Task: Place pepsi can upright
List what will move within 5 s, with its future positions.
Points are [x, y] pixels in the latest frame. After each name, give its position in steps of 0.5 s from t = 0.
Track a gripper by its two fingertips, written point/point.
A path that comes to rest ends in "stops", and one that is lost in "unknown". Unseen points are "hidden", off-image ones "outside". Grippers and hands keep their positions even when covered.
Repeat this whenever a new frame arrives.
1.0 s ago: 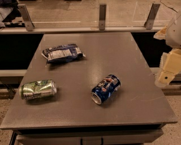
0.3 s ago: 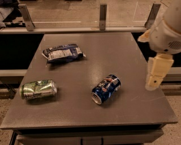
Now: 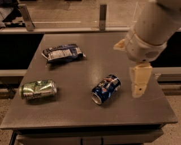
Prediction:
blue pepsi can: [106, 89] [106, 89] [106, 89] [106, 89] [107, 90] [107, 91] [108, 93] [110, 90] [114, 82] [116, 77] [119, 80]
robot gripper with yellow fingers: [114, 48]/[136, 96] [89, 66]/[123, 107] [76, 80]/[116, 112] [81, 79]/[118, 113] [85, 81]/[117, 112] [90, 85]/[113, 110] [94, 88]/[109, 108] [97, 86]/[110, 105] [100, 78]/[113, 98] [103, 72]/[116, 92] [108, 72]/[117, 94]

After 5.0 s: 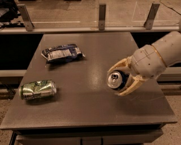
blue pepsi can: [119, 80] [120, 81] [121, 81] [122, 80] [122, 79] [123, 82] [125, 86] [124, 85] [123, 84] [122, 86] [122, 86]
robot gripper with yellow fingers: [108, 72]/[117, 94] [110, 71]/[117, 94] [112, 71]/[116, 94] [114, 69]/[115, 92] [115, 67]/[113, 86] [119, 69]/[113, 85] [121, 74]/[115, 87] [119, 73]/[114, 87] [117, 71]/[113, 87] [122, 65]/[117, 99] [130, 55]/[126, 97]

